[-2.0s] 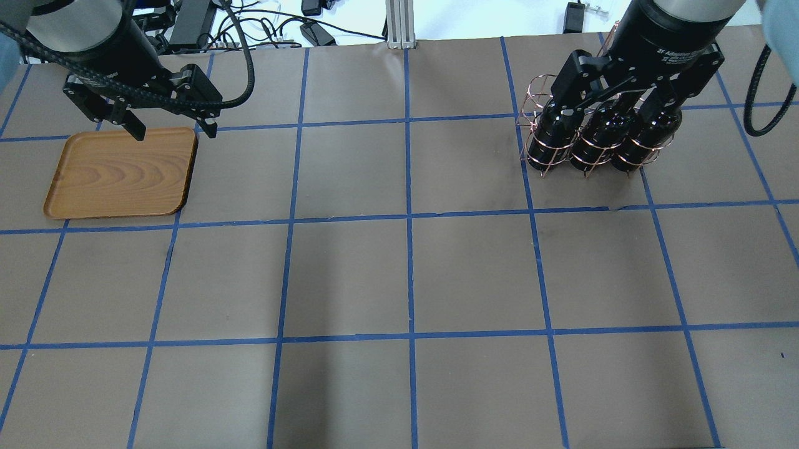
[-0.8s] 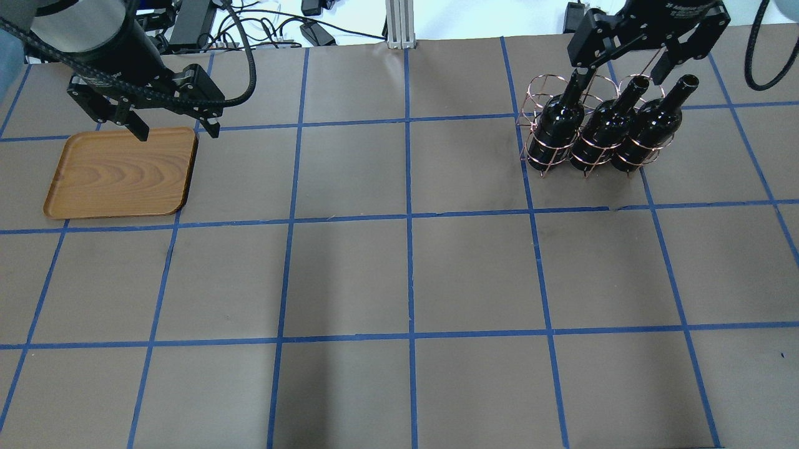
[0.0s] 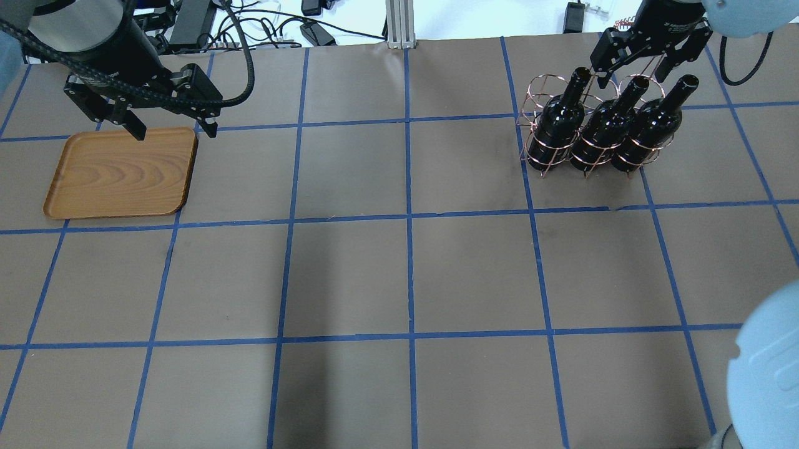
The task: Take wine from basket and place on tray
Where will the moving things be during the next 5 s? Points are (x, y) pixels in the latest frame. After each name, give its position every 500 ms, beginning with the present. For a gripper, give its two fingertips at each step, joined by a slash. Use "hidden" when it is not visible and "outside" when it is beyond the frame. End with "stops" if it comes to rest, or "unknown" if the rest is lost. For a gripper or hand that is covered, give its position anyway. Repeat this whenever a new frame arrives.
dark wine bottle: (608, 126) (608, 126) (608, 126) (611, 121) (616, 115) (628, 109) (634, 125) (547, 177) (461, 193) (424, 200) (386, 206)
robot's left gripper: (146, 134)/(211, 131) (146, 135)/(211, 132) (145, 135)/(211, 132) (144, 135)/(210, 132) (143, 135)/(209, 132) (141, 134)/(207, 131) (139, 134)/(205, 131) (133, 131)/(198, 127) (85, 129)/(151, 121) (53, 133)/(121, 121) (45, 136)/(112, 123)
robot's right gripper: (604, 82)/(658, 77) (604, 90)/(649, 86) (609, 100)/(641, 96) (615, 104)/(641, 101) (621, 100)/(640, 97) (647, 70)/(669, 67) (647, 95)/(671, 92) (541, 154)/(565, 154) (452, 168)/(473, 170) (389, 177)/(408, 179) (368, 186)/(388, 188)

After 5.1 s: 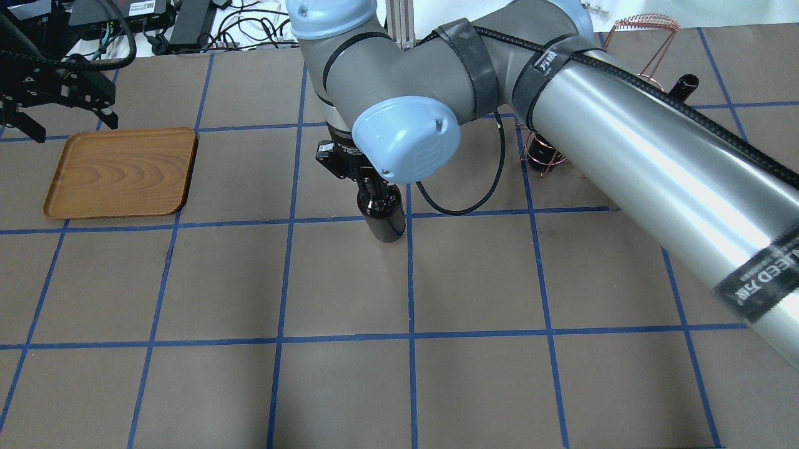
dark wine bottle: (381, 207) (378, 214) (371, 223) stops
robot's left gripper: (45, 136)/(112, 123) (41, 137)/(109, 125) (42, 137)/(110, 125) (44, 138)/(111, 125) (44, 140)/(112, 128) (45, 141)/(112, 129) (54, 139)/(120, 127) (100, 120)/(164, 112) (174, 115)/(237, 112) (253, 148)/(314, 147) (306, 171)/(364, 169)
robot's right gripper: (368, 187)/(387, 189) (367, 194)/(386, 195) (358, 205)/(377, 206) (356, 210)/(375, 211) (356, 210)/(375, 211) (353, 210)/(387, 210) (363, 186)/(421, 185) (442, 156)/(507, 152) (509, 128)/(576, 121) (513, 120)/(580, 109) (517, 115)/(585, 101)

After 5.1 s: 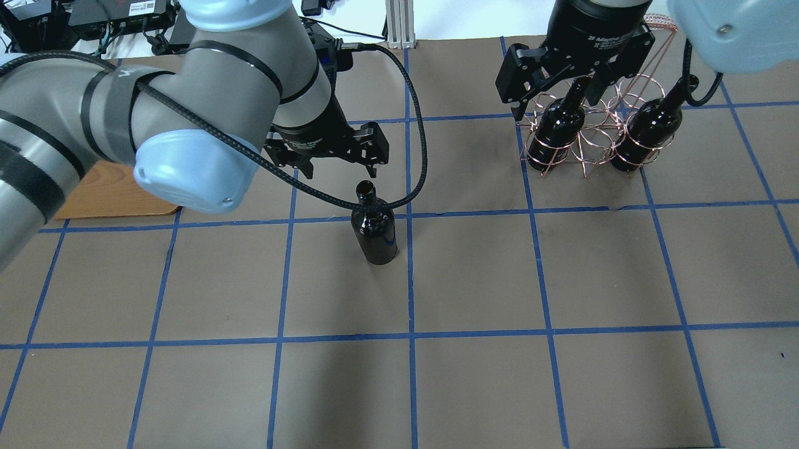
dark wine bottle: (372, 227) (372, 227) (372, 226) (372, 225) (372, 225) (345, 199) (270, 162) (181, 139) (128, 136) (91, 141) (88, 144)
robot's left gripper: (312, 173)/(370, 171) (337, 182)/(392, 181) (343, 189)/(390, 189) (348, 195)/(381, 195) (355, 194)/(374, 194) (338, 171)/(357, 173) (243, 121)/(261, 123) (141, 95)/(159, 97) (70, 91)/(88, 92) (43, 102)/(60, 102) (42, 106)/(58, 106)

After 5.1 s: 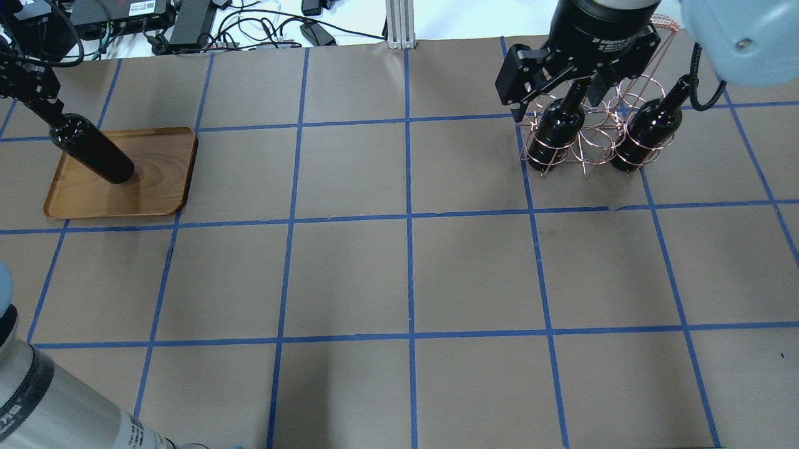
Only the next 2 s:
robot's left gripper: (41, 107)/(57, 107) (41, 108)/(57, 108) (38, 108)/(58, 108) outside/(46, 95) (54, 95)/(115, 90)

